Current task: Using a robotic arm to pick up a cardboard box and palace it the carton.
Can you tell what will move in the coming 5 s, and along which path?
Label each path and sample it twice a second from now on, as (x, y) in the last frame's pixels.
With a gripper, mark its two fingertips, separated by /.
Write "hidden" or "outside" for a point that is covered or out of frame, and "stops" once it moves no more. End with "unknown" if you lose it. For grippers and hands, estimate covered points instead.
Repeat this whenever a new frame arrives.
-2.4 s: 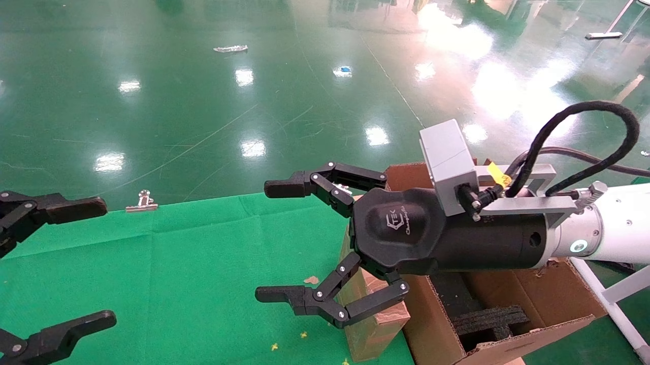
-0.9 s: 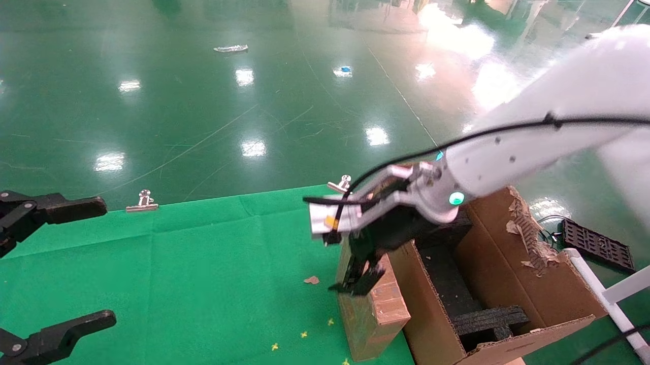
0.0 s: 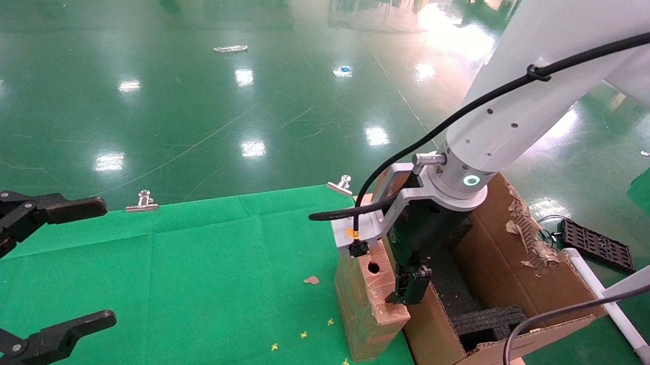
small taped cardboard box: (370, 292) (370, 292) (370, 292) (370, 291) (376, 288) (417, 205) (467, 102) (510, 200) (514, 241) (499, 259) (490, 263)
robot's left gripper: outside/(22, 255) outside/(22, 255) outside/(22, 255) outside/(22, 256) (34, 358)/(30, 260) (51, 328)/(47, 276) (55, 307)/(54, 292) (55, 302)/(55, 296) (55, 312)/(53, 288) (46, 339)/(42, 269) (32, 362)/(27, 258)
robot's right gripper: (383, 292)/(372, 245) (367, 284)/(387, 249) (354, 291)/(380, 263) (358, 294)/(383, 267) (364, 293)/(384, 272) (366, 221)/(375, 212) (459, 130)/(466, 125) (512, 197)/(520, 194) (520, 233)/(527, 231) (500, 257)/(507, 255) (488, 265)/(495, 263)

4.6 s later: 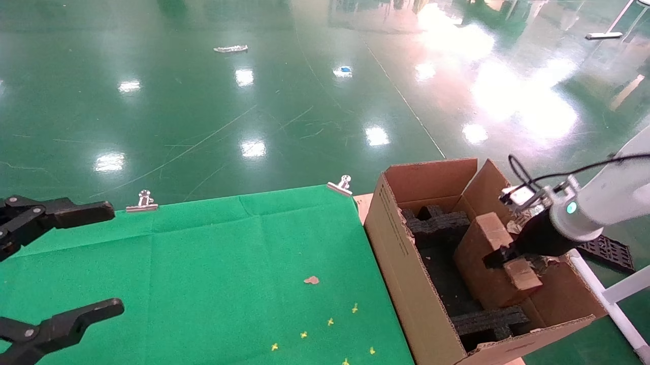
small taped cardboard box: (496, 263) (489, 264) (492, 262) (472, 276) stops
robot's left gripper: (43, 344)/(39, 267) outside/(25, 257) outside/(22, 255) stops
robot's right gripper: (495, 260)/(502, 259) (489, 264)/(495, 263) (490, 263)/(500, 260) (480, 247)/(501, 240) (453, 171)/(481, 160) (402, 159)/(428, 146) (338, 188)/(358, 168) (295, 215)/(310, 181) (273, 255)/(281, 196) (271, 304)/(273, 217) (271, 300)/(274, 215)

